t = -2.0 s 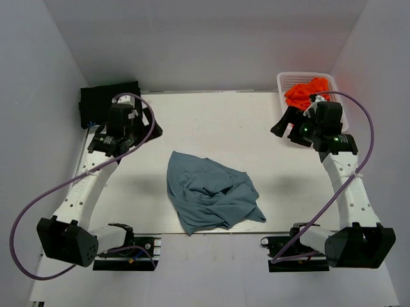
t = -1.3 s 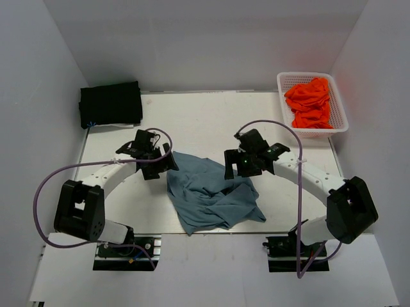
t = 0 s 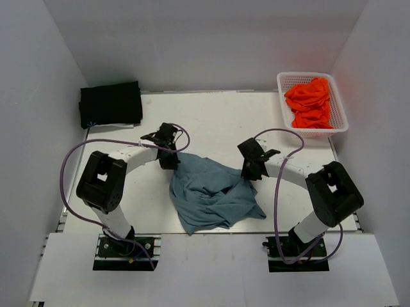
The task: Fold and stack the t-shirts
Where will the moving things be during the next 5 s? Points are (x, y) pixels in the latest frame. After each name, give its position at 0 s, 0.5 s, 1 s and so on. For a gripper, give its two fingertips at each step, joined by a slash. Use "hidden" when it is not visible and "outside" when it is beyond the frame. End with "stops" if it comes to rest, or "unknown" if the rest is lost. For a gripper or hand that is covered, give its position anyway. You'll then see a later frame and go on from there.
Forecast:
blue-gray t-shirt: (211, 194) (221, 138) (213, 121) (213, 138) (217, 154) (216, 154) (211, 144) stops
robot's left gripper: (176, 168)/(176, 168) (161, 119)/(161, 119) (102, 90)/(102, 90) (66, 94)/(66, 94) (95, 99)/(95, 99) (130, 119)/(130, 119) (127, 108)/(140, 97) (133, 111)/(151, 101) (148, 180)/(166, 169) (148, 207)/(166, 196) (152, 203)/(159, 197)
robot's right gripper: (246, 177)/(246, 177) (265, 119)/(265, 119) (327, 77)/(327, 77) (379, 74)/(379, 74) (323, 85)/(323, 85) (285, 95)/(285, 95) (258, 71)/(271, 74) (254, 82)/(275, 84) (265, 156)/(285, 163) (270, 174)/(289, 182) (284, 173)/(301, 186)

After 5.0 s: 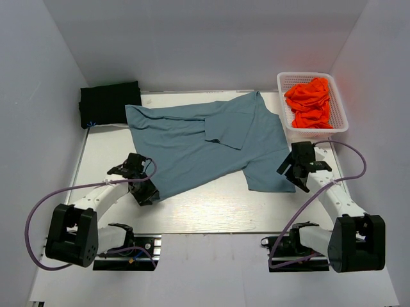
blue-gray t-shirt: (210, 143) (210, 143) (210, 143) (213, 139) (219, 131) (219, 134) (219, 157) (220, 181) (215, 183) (211, 167) (211, 163)
robot's left gripper: (152, 203)/(159, 197) (158, 199)/(158, 199) (158, 198)/(158, 198) (156, 185)/(156, 185) (138, 116)/(138, 116) (88, 80)/(88, 80) (37, 93)/(37, 93) (4, 122)/(4, 122) (43, 99)/(43, 99) (110, 103)/(110, 103) (125, 104)/(125, 104)
robot's right gripper: (284, 173)/(301, 186) (286, 182)/(302, 195) (286, 180)/(295, 187) (280, 173)/(280, 173) (317, 91)/(317, 91) (381, 51)/(381, 51) outside outside outside (331, 79)/(331, 79) (297, 86)/(297, 86)

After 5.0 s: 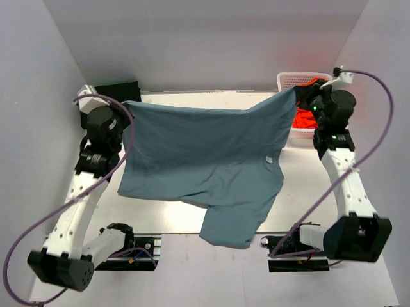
blue-gray t-shirt: (211, 163) (211, 161) (211, 161) (211, 161) (212, 160) (214, 159) (218, 159) (218, 159) (218, 159) (217, 159) (217, 155)
robot's left gripper: (125, 104)/(125, 104) (140, 98)/(140, 98) (138, 91)/(154, 81) (138, 111)/(156, 102) (144, 166)/(160, 155) (140, 179)/(156, 167) (136, 185)/(152, 172) (135, 175)/(152, 162) (141, 143)/(159, 135) (148, 130)/(165, 125) (146, 126)/(163, 121)
robot's right gripper: (297, 86)/(297, 86) (276, 75)/(276, 75) (263, 76)/(282, 78) (251, 116)/(270, 118) (246, 175)/(263, 181) (253, 173)/(269, 183) (264, 172)/(281, 181) (276, 170)/(295, 178) (257, 150)/(276, 154) (248, 132)/(265, 135) (243, 124)/(260, 123)

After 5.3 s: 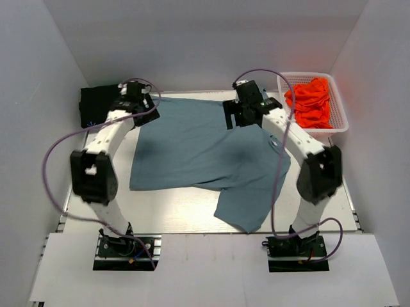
blue-gray t-shirt: (217, 153) (217, 153) (217, 153) (217, 153) (217, 153) (216, 150) (213, 143) (213, 136) (213, 133) stops
robot's left gripper: (134, 127)/(153, 118) (127, 196)/(141, 181) (130, 194)/(137, 184) (134, 189)/(134, 189) (136, 189)/(136, 189) (136, 176)/(136, 176) (138, 159)/(138, 159) (140, 143)/(140, 143) (138, 130)/(138, 130) (137, 126)/(149, 113) (142, 124)/(158, 113)
robot's right gripper: (230, 125)/(249, 121) (244, 180)/(264, 180) (241, 198)/(261, 199) (244, 224)/(263, 224) (245, 231)/(254, 230) (245, 218)/(245, 218) (244, 181)/(244, 181) (255, 143)/(256, 143) (260, 127)/(260, 127) (256, 116)/(266, 117) (245, 137)/(264, 139)

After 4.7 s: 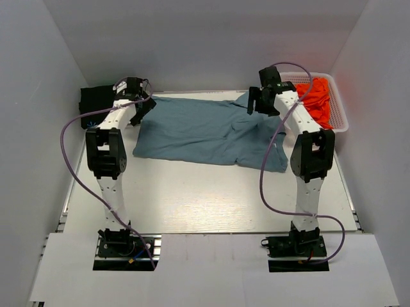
blue-gray t-shirt: (213, 131) (213, 131) (213, 134) (211, 167) stops
robot's left gripper: (138, 121)/(151, 109) (146, 137)/(161, 126) (142, 155)/(158, 145) (136, 198)/(153, 185) (130, 170)/(148, 157) (127, 179)/(145, 165) (126, 180)/(144, 167) (127, 178)/(146, 165) (130, 177)/(148, 164) (130, 153)/(148, 141) (128, 142)/(143, 132)
robot's right gripper: (251, 114)/(268, 115) (247, 150)/(266, 152) (257, 161)/(275, 167) (261, 196)/(279, 205) (233, 161)/(252, 158) (224, 160)/(237, 156) (230, 161)/(233, 160) (232, 156)/(232, 156) (228, 148)/(228, 148) (213, 131)/(232, 131) (236, 112)/(254, 115)

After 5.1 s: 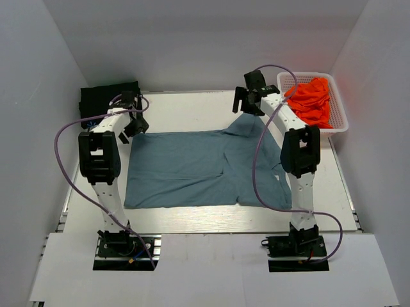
blue-gray t-shirt: (211, 168) (211, 168) (211, 168) (211, 168) (211, 168) (211, 168) (210, 169) (211, 178) (213, 182) stops
robot's left gripper: (128, 142)/(143, 133) (135, 138)/(140, 135) (138, 138)/(138, 138) (138, 140)/(138, 140) (138, 140)/(138, 140) (137, 139)/(137, 139) (131, 136)/(131, 136) (128, 154)/(128, 154) (127, 179)/(128, 178) (115, 174)/(130, 158) (138, 186)/(153, 172)
robot's right gripper: (236, 112)/(254, 115) (241, 111)/(258, 114) (243, 113)/(259, 116) (245, 106)/(260, 112) (250, 106)/(255, 109) (255, 108)/(255, 108) (269, 113)/(269, 113) (282, 149)/(282, 149) (282, 184)/(283, 184) (274, 172)/(294, 182) (253, 166)/(270, 173)

